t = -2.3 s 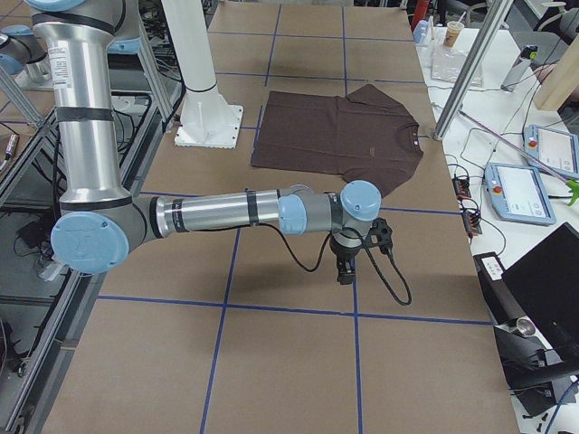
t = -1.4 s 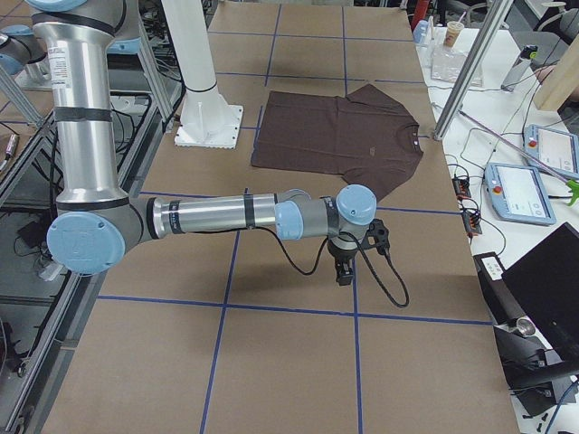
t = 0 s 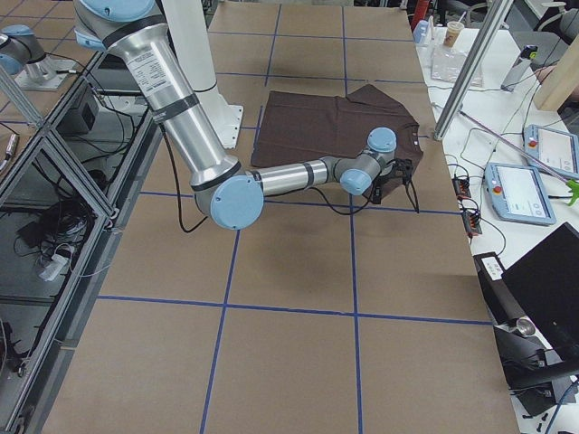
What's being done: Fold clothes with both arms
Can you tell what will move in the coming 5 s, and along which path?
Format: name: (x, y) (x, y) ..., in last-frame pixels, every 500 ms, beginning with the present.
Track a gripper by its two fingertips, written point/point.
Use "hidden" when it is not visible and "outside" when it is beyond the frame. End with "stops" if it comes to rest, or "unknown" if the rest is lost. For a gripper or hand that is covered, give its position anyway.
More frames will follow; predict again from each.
robot's left gripper: outside outside outside outside outside outside outside outside (341, 5)/(338, 8) (347, 39)/(348, 43) (358, 60)/(361, 66)
robot's right gripper: (378, 183)/(376, 203) (379, 189)/(376, 203) (378, 192)/(375, 205) (377, 193)/(375, 205) (376, 199)/(375, 200) (377, 184)/(377, 185) (376, 158)/(376, 159) (379, 154)/(378, 156) (378, 143)/(373, 156) (353, 144)/(346, 164) (347, 142)/(340, 163)

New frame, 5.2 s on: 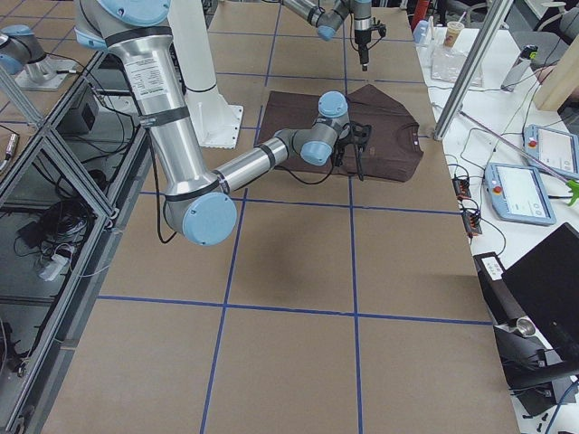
robot's left gripper: (362, 65)/(364, 71) (368, 74)/(371, 82) (371, 78)/(373, 86) (372, 80)/(374, 87) (371, 81)/(373, 87) (371, 85)/(372, 87) (371, 86)/(371, 86) (372, 93)/(372, 93) (378, 99)/(378, 99) (375, 104)/(375, 105) (367, 99)/(370, 104)

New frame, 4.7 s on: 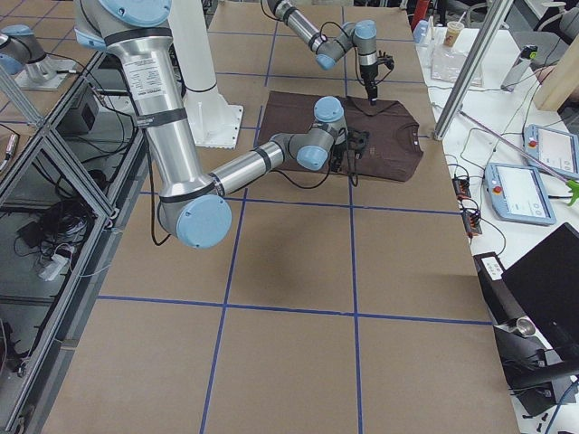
robot's left gripper: (371, 102)/(373, 105) (359, 99)/(362, 103) (344, 96)/(347, 99) (342, 97)/(345, 100) (339, 98)/(342, 101) (339, 98)/(342, 102) (338, 98)/(341, 102) (335, 96)/(339, 100) (303, 93)/(306, 96) (283, 89)/(286, 93) (272, 90)/(276, 95)
robot's right gripper: (348, 149)/(339, 169) (332, 145)/(325, 165) (288, 143)/(276, 158) (267, 150)/(254, 163) (262, 154)/(250, 165) (260, 157)/(249, 167) (258, 163)/(252, 168) (254, 163)/(254, 163) (254, 160)/(254, 160) stops

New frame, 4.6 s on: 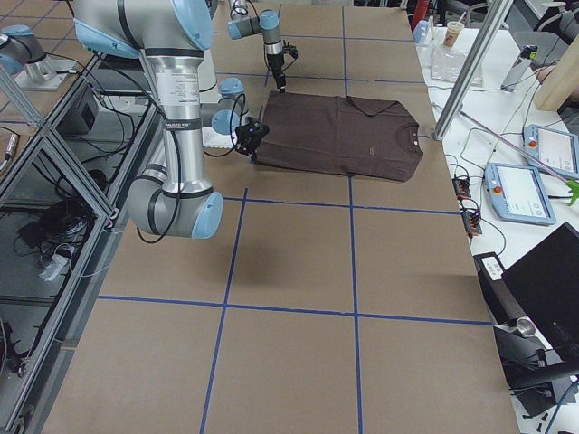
robot's left gripper: (280, 89)/(283, 94) (271, 91)/(275, 96) (270, 91)/(273, 96) (271, 92)/(272, 93) stops

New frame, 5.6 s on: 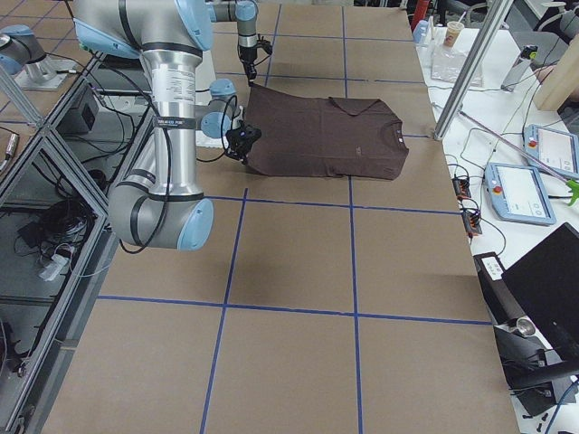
dark brown T-shirt: (322, 137) (320, 135) (331, 135) (344, 135) (353, 135) stops
robot's left gripper: (251, 87)/(252, 87) (247, 83)/(247, 84) (284, 83)/(285, 84) (331, 77)/(332, 77) (351, 77)/(351, 77) (359, 87)/(359, 87) (362, 91)/(363, 91) (365, 89)/(366, 89) (365, 88)/(367, 91) stops
robot's right gripper: (245, 164)/(245, 164) (246, 156)/(246, 156) (287, 145)/(286, 146) (337, 155)/(337, 156) (362, 157)/(361, 157) (379, 161)/(379, 162) (385, 165)/(385, 165) (387, 163)/(386, 164) (387, 153)/(381, 161) (357, 158)/(349, 168) (338, 165)/(328, 175)

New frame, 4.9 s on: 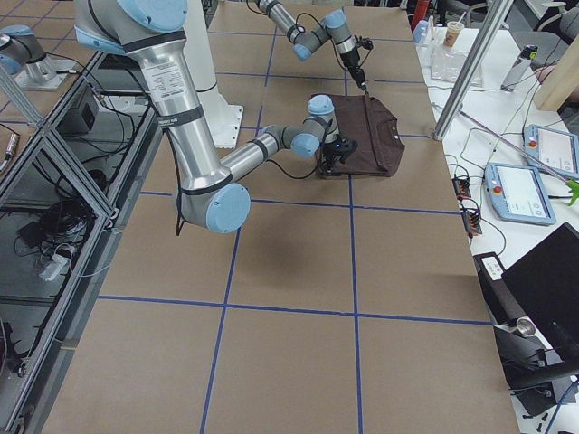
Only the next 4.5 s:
dark brown T-shirt: (356, 136) (356, 136) (356, 136) (356, 136) (356, 136) (337, 140) (309, 146) (299, 148) stops
robot's left gripper: (361, 88)/(364, 90) (361, 88)/(364, 90) (360, 87)/(364, 90) (360, 88)/(364, 90) (360, 87)/(364, 89) (359, 85)/(363, 87) (347, 82)/(351, 83) (328, 83)/(332, 83) (306, 91)/(311, 92) (301, 100)/(306, 103)
robot's right gripper: (342, 164)/(332, 174) (332, 166)/(322, 175) (328, 166)/(318, 176) (326, 169)/(316, 177) (320, 173)/(319, 173) (300, 165)/(300, 165) (249, 146)/(249, 146) (230, 142)/(225, 146) (250, 134)/(235, 149) (256, 139)/(241, 153)

